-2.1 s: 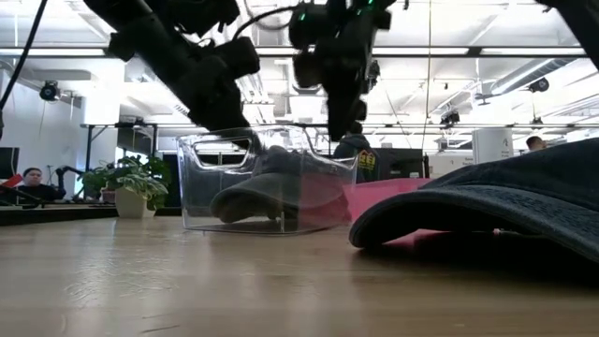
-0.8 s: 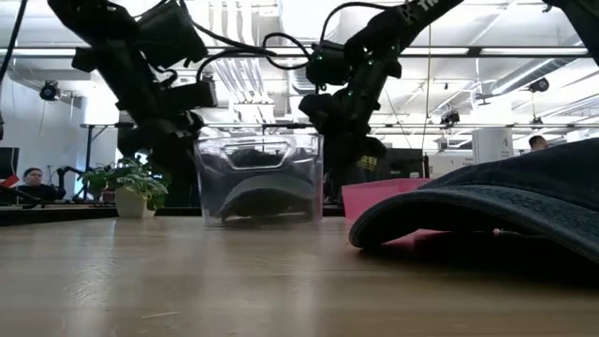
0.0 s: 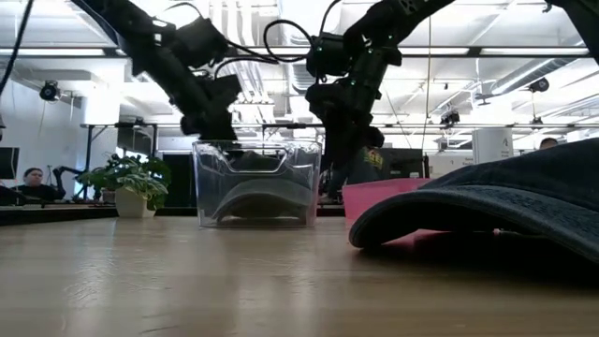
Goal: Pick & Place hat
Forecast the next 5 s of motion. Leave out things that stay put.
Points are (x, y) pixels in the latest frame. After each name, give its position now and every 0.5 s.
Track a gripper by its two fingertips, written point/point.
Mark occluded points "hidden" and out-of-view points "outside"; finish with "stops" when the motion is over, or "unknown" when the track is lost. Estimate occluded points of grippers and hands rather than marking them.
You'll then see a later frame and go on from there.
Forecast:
dark blue baseball cap: (515, 202) (515, 202) (515, 202) (515, 202) (515, 202) (515, 202) (515, 202) (515, 202) (513, 203) (505, 206) (395, 219)
robot's left gripper: (239, 157)/(241, 156) (237, 161)/(239, 161) (191, 139)/(192, 136) (188, 181)/(189, 180) (174, 165)/(174, 163) (174, 87)/(166, 80) (284, 113)/(291, 94) (377, 2)/outside (366, 124)/(365, 122) (382, 208)/(383, 206) (408, 97)/(414, 86)
robot's right gripper: (327, 166)/(334, 170) (331, 164)/(338, 170) (338, 150)/(344, 160) (274, 157)/(285, 170) (329, 139)/(342, 150) (496, 94)/(507, 111) outside outside outside (558, 190)/(595, 203) (437, 130)/(459, 150)

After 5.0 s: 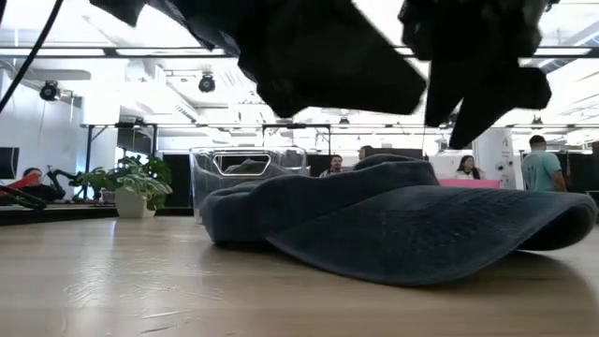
dark blue baseball cap: (395, 219) (393, 219) (360, 216) (273, 204) (251, 170) (303, 82) (330, 49) (365, 82) (393, 89) (304, 9) (316, 5)
robot's left gripper: (408, 97)/(414, 86) (307, 123)/(305, 126) (262, 183)/(259, 185) (291, 166)/(289, 160) (242, 24)/(235, 7) outside outside outside (265, 19)/(268, 13) (226, 59)/(228, 53) outside
robot's right gripper: (437, 130)/(459, 150) outside (460, 176)/(521, 234) (371, 167)/(410, 205) (350, 114)/(353, 118) outside outside outside outside outside outside

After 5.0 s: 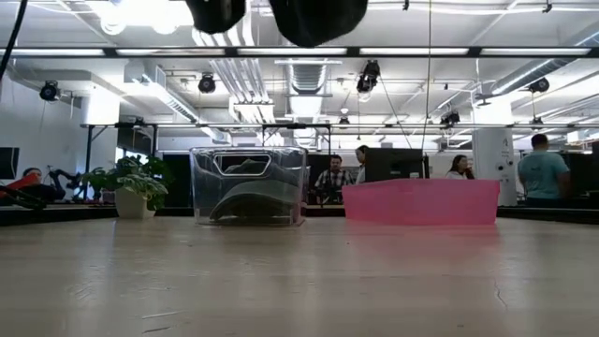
dark blue baseball cap: (316, 5) (307, 19) (287, 22) (262, 14) (253, 13) (246, 12) (253, 9) (258, 7) (255, 7) (248, 9) (243, 9)
robot's left gripper: outside outside outside outside outside (256, 12)/(258, 2) outside outside outside outside outside

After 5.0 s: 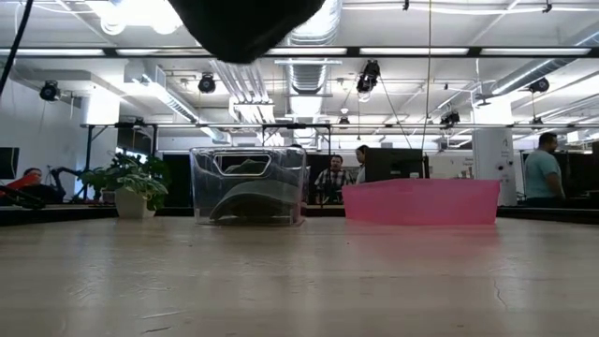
dark blue baseball cap: (243, 9) (253, 8) (275, 8) (304, 9) (310, 7) (299, 7) (270, 11) (263, 17) (265, 17) (279, 16) (288, 14)

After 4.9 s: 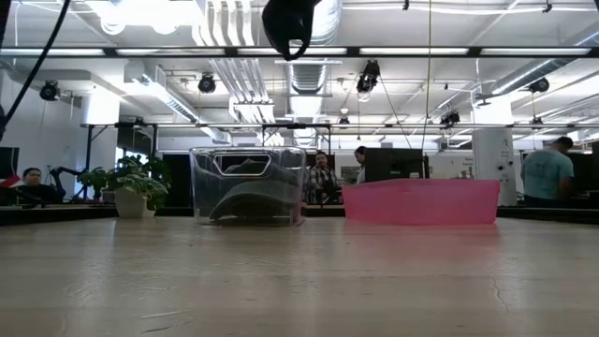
dark blue baseball cap: (288, 14) (285, 13) (283, 12) (283, 14) (283, 14) (287, 12) (292, 14) (295, 24) (304, 32) (329, 26) (344, 22)
robot's right gripper: outside outside outside outside outside outside outside outside (386, 7)/(397, 14) (415, 0)/(425, 10) outside/(391, 6)

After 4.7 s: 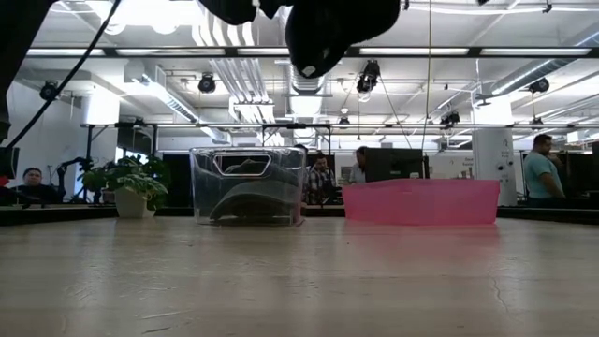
dark blue baseball cap: (340, 22) (347, 22) (348, 41) (353, 56) (365, 60) (375, 55) (384, 37) (364, 41) (345, 44) (326, 47) (324, 42)
robot's left gripper: outside outside (353, 5)/(354, 8) (365, 33)/(370, 34) outside (295, 24)/(308, 28) (306, 73)/(316, 65) (324, 79)/(329, 64) (349, 20)/outside (309, 27)/(312, 12) (289, 94)/(293, 77)
robot's right gripper: outside outside (379, 2)/(380, 5) (386, 30)/(386, 30) (374, 16)/(374, 16) (418, 28)/(418, 28) outside outside outside outside outside

